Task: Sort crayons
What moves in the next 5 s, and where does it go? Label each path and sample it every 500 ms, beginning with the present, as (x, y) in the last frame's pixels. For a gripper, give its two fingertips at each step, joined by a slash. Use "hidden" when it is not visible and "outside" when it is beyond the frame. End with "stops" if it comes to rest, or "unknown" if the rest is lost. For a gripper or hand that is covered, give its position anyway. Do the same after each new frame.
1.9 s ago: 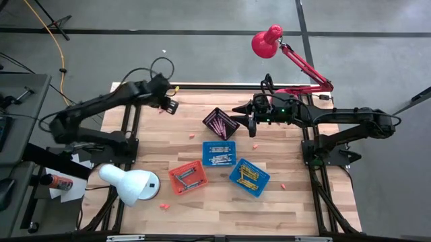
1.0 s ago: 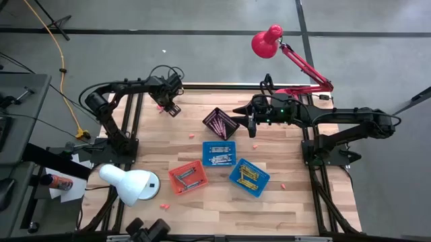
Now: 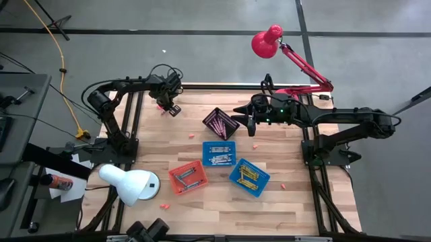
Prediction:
pink crayon: (164, 112) (184, 107) (196, 108) (198, 119) (204, 121) (211, 122) (216, 124) (220, 127) (223, 129) stops
robot's left gripper: (166, 111)/(166, 111) (179, 103)/(179, 103) (198, 114)/(198, 114) (200, 121)/(200, 121) (200, 121)/(200, 121) (204, 119)/(204, 119) (220, 119)/(220, 119) (220, 124)/(220, 125) (220, 122)/(220, 125) (216, 110)/(217, 118) (208, 112)/(211, 119)

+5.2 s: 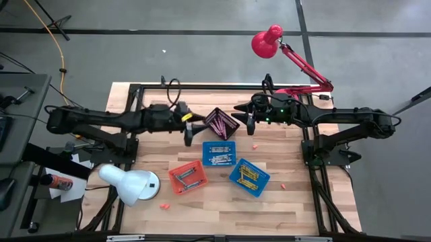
pink crayon: (277, 122) (277, 122) (277, 122) (277, 122) (277, 122) (277, 122) (275, 121) (264, 123) (239, 133) (224, 132) (222, 123)
robot's left gripper: (207, 118)/(209, 125) (202, 121)/(203, 130) (202, 120)/(203, 129) (202, 120)/(203, 130) (201, 120)/(203, 129) (201, 120)/(203, 129) (201, 120)/(203, 129) (199, 113)/(200, 122) (192, 107)/(194, 116) (192, 110)/(194, 118) (193, 113)/(194, 121)
robot's right gripper: (232, 114)/(235, 108) (231, 114)/(233, 107) (231, 114)/(234, 108) (240, 111)/(244, 106) (272, 120)/(278, 116) (275, 123)/(280, 120) (276, 126)/(279, 124) (278, 129)/(278, 129) (240, 138)/(240, 138) (223, 125)/(223, 125) (223, 121)/(223, 121)

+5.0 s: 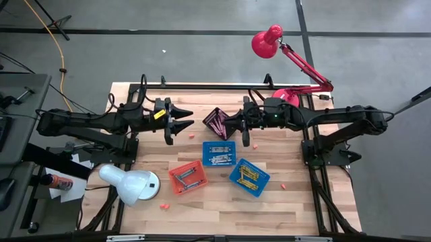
robot's right gripper: (223, 121)/(223, 121) (224, 122)/(224, 122) (223, 124)/(223, 124) (220, 123)/(220, 123) (224, 127)/(224, 127) (223, 127)/(224, 127) (221, 129)/(225, 125) (228, 121)/(232, 114) (244, 128)/(247, 123) (244, 121)/(244, 115) (244, 120)/(244, 114)

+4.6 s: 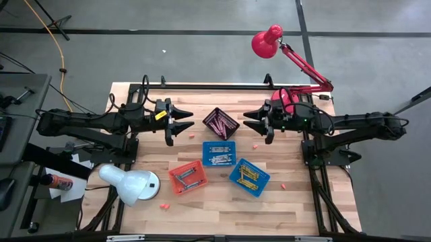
robot's left gripper: (193, 115)/(194, 122) (188, 108)/(189, 116) (172, 110)/(172, 111) (171, 120)/(171, 120) (168, 124)/(168, 124) (174, 131)/(174, 131) (175, 135)/(175, 135) stops
robot's right gripper: (244, 121)/(244, 115) (244, 120)/(244, 114) (244, 119)/(245, 113) (244, 119)/(244, 114) (244, 121)/(244, 115) (243, 122)/(245, 116) (247, 130)/(248, 124) (276, 136)/(275, 132) (272, 135)/(272, 132) (271, 142)/(271, 141) (269, 142)/(269, 142)

